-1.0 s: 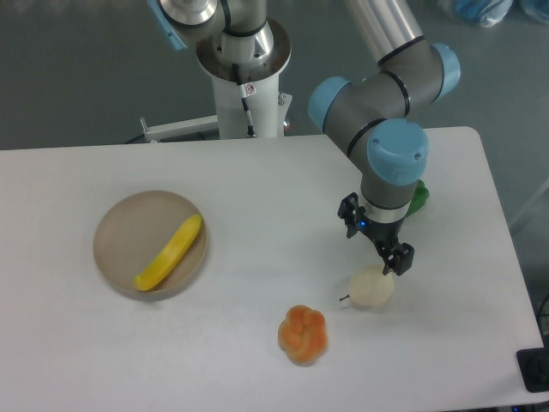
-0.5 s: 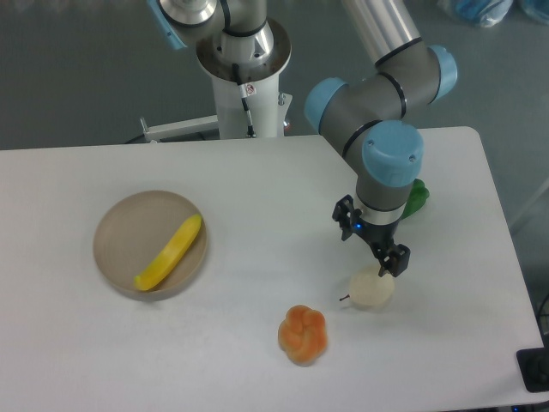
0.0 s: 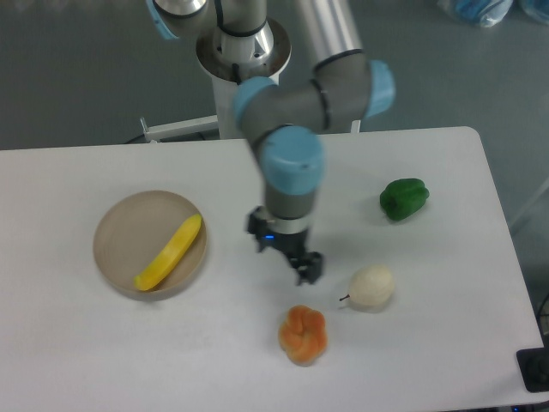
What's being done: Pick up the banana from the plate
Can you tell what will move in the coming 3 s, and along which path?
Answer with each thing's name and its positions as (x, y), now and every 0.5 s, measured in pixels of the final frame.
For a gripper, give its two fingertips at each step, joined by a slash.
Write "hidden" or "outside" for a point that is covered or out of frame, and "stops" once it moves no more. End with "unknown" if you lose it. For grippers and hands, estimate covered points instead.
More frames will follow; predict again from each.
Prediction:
yellow banana: (171, 254) (171, 254) (171, 254) (170, 251) (184, 240) (248, 232) (339, 229)
gripper: (307, 281)/(270, 251) (196, 274)/(161, 247) (175, 293)/(137, 272) (159, 289)/(148, 284) (156, 279)/(156, 279) (224, 266)/(224, 266) (329, 261)/(329, 261)

